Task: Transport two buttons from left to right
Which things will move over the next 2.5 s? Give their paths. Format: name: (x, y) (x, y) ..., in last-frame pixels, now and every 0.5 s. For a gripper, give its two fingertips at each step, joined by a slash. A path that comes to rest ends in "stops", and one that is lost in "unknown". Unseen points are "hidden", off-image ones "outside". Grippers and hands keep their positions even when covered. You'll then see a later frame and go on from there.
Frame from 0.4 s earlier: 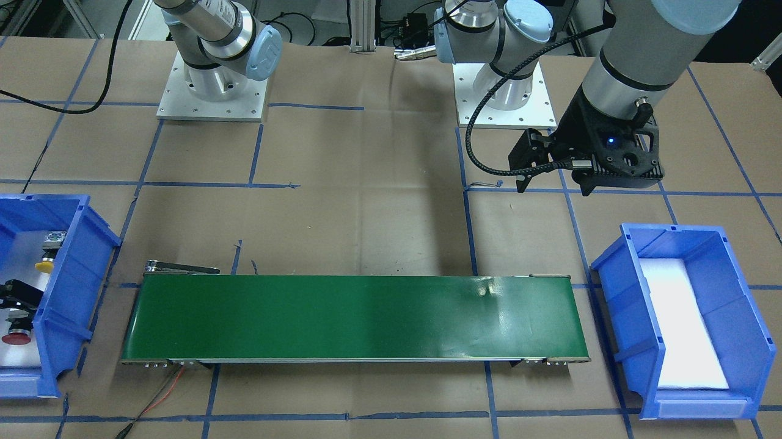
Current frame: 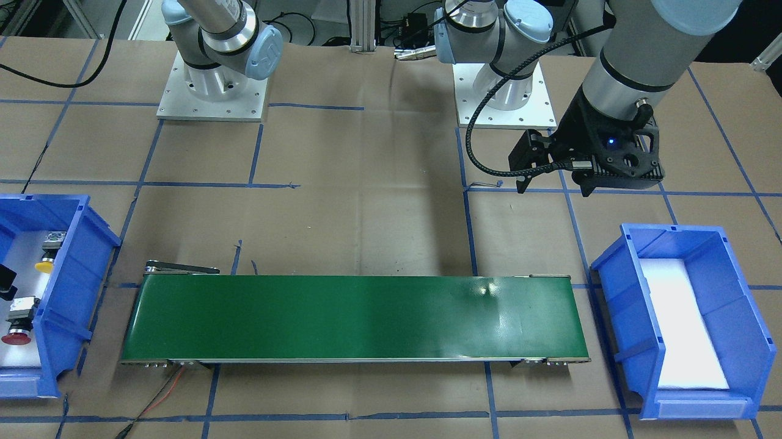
robot's right gripper: (13, 294)/outside (73, 249)/(8, 251) (183, 194)/(121, 193) (221, 175)/(160, 174) stops

